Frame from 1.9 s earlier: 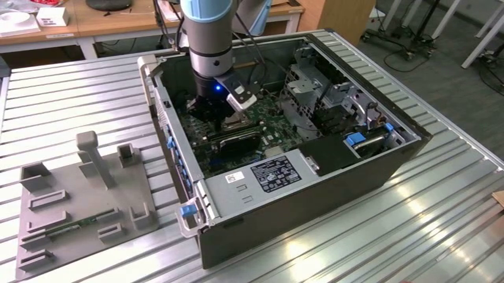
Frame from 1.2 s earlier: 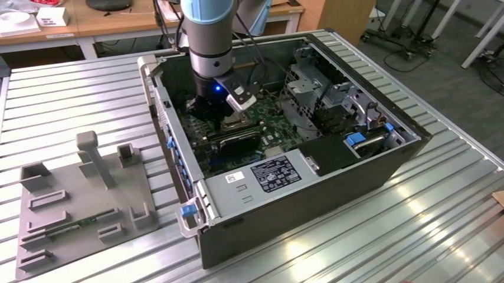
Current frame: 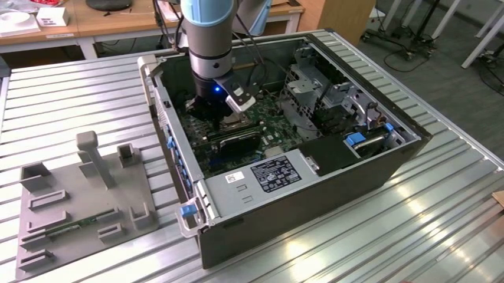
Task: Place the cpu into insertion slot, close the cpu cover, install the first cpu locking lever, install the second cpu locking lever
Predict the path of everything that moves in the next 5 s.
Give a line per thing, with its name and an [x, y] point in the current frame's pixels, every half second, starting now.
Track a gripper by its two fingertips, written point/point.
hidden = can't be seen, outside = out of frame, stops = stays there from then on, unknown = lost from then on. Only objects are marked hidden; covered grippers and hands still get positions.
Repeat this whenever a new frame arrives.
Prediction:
gripper: [217, 126]/[217, 126] [217, 126]/[217, 126] [217, 126]/[217, 126] [217, 124]/[217, 124] [217, 121]/[217, 121] [217, 118]/[217, 118] [217, 117]/[217, 117] [217, 116]/[217, 116] [217, 113]/[217, 113] stops

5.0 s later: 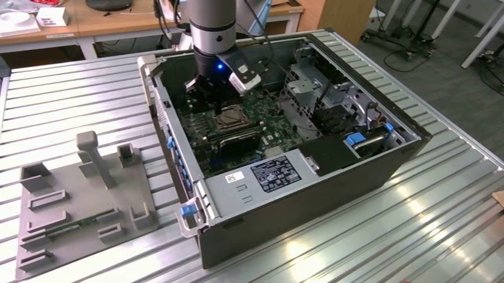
gripper: [219, 112]/[219, 112] [222, 111]/[222, 111] [225, 110]/[225, 110] [227, 109]/[227, 109] [229, 109]/[229, 109] [230, 110]/[230, 110] stops

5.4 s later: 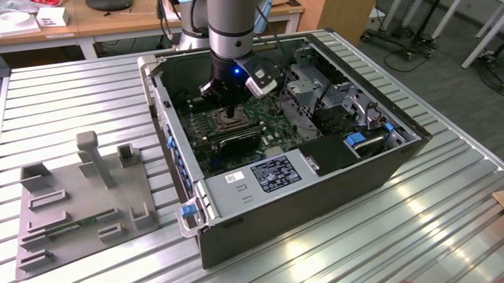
gripper: [231, 115]/[231, 115] [231, 115]/[231, 115] [231, 115]/[231, 115] [229, 116]/[229, 116] [226, 119]/[226, 119] [225, 122]/[225, 122] [224, 124]/[224, 124] stops

